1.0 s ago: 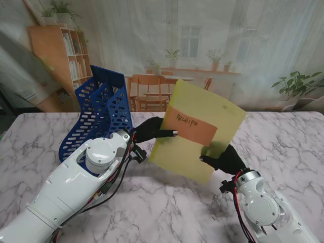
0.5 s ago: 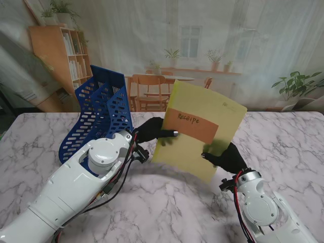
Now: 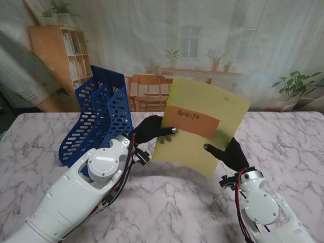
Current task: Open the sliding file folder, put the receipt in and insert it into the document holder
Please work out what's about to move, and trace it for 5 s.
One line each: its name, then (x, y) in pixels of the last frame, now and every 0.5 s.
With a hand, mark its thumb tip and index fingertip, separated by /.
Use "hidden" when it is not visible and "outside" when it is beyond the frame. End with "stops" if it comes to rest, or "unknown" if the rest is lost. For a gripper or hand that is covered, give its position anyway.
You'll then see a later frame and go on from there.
yellow file folder with orange label: (199, 125) (192, 115) (178, 100) (140, 73) (94, 65) (77, 63) (78, 67) (90, 73) (98, 83) (102, 91) (104, 98)
left robot hand: (177, 130)/(175, 128) (169, 124)/(167, 118) (153, 112)/(150, 103) (112, 91)/(104, 78) (71, 84)/(60, 71) (57, 82)/(45, 70) (61, 84)/(51, 73) (73, 91)/(64, 81) (84, 99)/(71, 90) (93, 109)/(84, 100) (100, 118)/(90, 109)
right robot hand: (204, 146)/(216, 130) (219, 137)/(229, 117) (226, 131)/(233, 111) (223, 131)/(230, 112) (221, 131)/(228, 112) (220, 131)/(226, 113) stops

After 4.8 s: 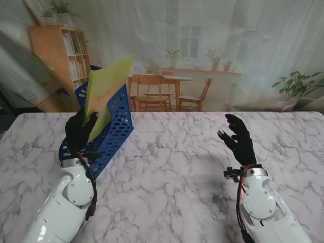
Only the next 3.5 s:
yellow file folder with orange label: (105, 95) (103, 102) (102, 112) (100, 112) (93, 112) (90, 112) stops
left robot hand: (98, 114)/(91, 106) (103, 123)/(89, 112) (103, 123)/(89, 108) (97, 106)/(90, 80) (126, 102)/(126, 75) (155, 123)/(158, 109) (149, 132)/(151, 121) (142, 141)/(144, 132)
right robot hand: (218, 132)/(225, 115) (218, 132)/(225, 115) (218, 132)/(226, 115) (217, 131)/(224, 115) (213, 131)/(219, 113) (204, 131)/(209, 113) (198, 135)/(202, 118) (191, 138)/(194, 123)

